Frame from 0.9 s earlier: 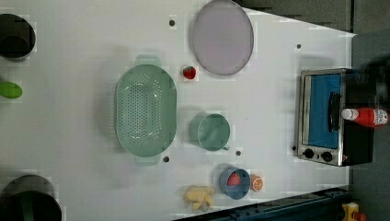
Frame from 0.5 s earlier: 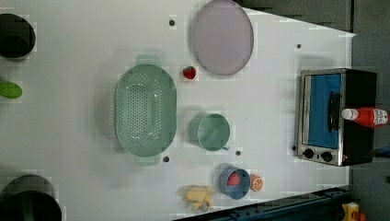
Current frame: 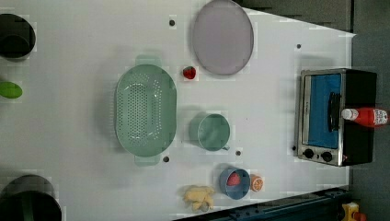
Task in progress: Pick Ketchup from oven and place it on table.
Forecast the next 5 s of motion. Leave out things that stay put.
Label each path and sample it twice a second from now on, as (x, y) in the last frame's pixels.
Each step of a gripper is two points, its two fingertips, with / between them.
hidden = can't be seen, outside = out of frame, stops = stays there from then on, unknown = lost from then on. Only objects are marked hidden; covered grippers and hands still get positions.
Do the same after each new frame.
red ketchup bottle: (367, 117) (367, 117) (366, 116) (363, 116) (361, 114) (365, 114) (368, 101) (332, 110) (296, 118) (266, 124) (258, 123)
robot gripper: outside outside outside (373, 102)/(374, 128) (370, 99)/(373, 124) (376, 101)/(378, 123) (375, 84)/(383, 107) (337, 91)/(347, 113) (300, 99)/(311, 118) (274, 101)/(285, 119) (294, 80)/(304, 103)

